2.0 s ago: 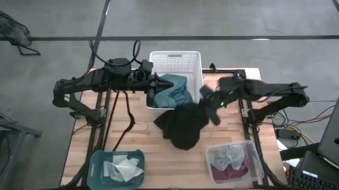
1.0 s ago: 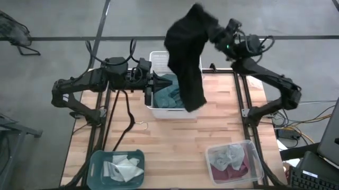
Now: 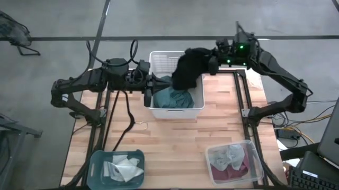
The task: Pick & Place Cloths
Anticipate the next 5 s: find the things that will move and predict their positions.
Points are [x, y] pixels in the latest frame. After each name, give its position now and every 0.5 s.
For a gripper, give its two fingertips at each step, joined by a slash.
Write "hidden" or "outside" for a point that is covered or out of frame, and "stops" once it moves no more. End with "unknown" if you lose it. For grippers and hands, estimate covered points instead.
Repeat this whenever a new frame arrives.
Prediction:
black garment: [190, 69] [183, 84] [181, 89] [181, 88] [181, 88] [181, 88] [180, 89] [178, 89] stops
robot's left gripper: [171, 83]/[171, 84] [172, 81]/[173, 81] [173, 81]/[173, 81] [172, 76]/[172, 76] [172, 75]/[172, 75] [172, 74]/[172, 74] [172, 74]/[172, 74] [172, 75]/[172, 76] [172, 78]/[173, 78] stops
robot's right gripper: [197, 58]/[197, 57] [178, 80]/[179, 78] [178, 87]/[179, 81] [208, 70]/[214, 66] [211, 81]/[216, 80] [207, 89]/[212, 91] [201, 91]/[207, 93] [196, 92]/[201, 94] [197, 93]/[202, 95] [201, 97]/[202, 97] [199, 98]/[199, 98]

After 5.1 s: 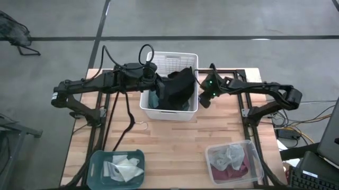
gray patterned sock: [197, 97] hidden hidden [195, 98] [199, 101] [199, 101] [186, 105] [180, 114] [174, 122] [143, 147] [124, 160]
robot's left gripper: [173, 80]/[173, 80] [173, 80]/[173, 81] [173, 80]/[173, 81] [173, 81]/[173, 81] [175, 87]/[175, 87] [177, 86]/[178, 91] [180, 95]/[181, 101] [179, 101]/[180, 106] [176, 111]/[176, 112] [133, 154]/[133, 155] [105, 171]/[105, 171]
robot's right gripper: [199, 97]/[199, 97] [194, 101]/[197, 95] [195, 99]/[196, 96] [196, 106]/[196, 106] [206, 104]/[206, 104] [210, 103]/[210, 103] [189, 104]/[189, 104] [174, 106]/[174, 106] [172, 108]/[171, 107] [176, 111]/[173, 104] [173, 108]/[171, 99]

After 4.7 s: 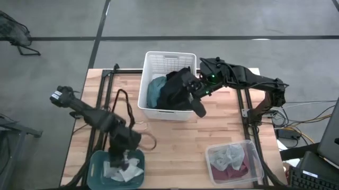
robot's left gripper: [118, 166]/[118, 167] [108, 168]/[108, 169] [116, 164]/[117, 170] [144, 139]/[143, 140] [156, 96]/[156, 96] [148, 93]/[149, 94] [139, 100]/[139, 100] [135, 104]/[135, 104] [133, 106]/[133, 107] stops
robot's right gripper: [174, 109]/[172, 101] [173, 108]/[171, 99] [171, 104]/[170, 96] [181, 83]/[181, 83] [198, 81]/[198, 81] [209, 80]/[209, 80] [212, 88]/[212, 88] [213, 98]/[213, 98] [215, 101]/[215, 101] [214, 104]/[214, 104] [213, 104]/[213, 104]

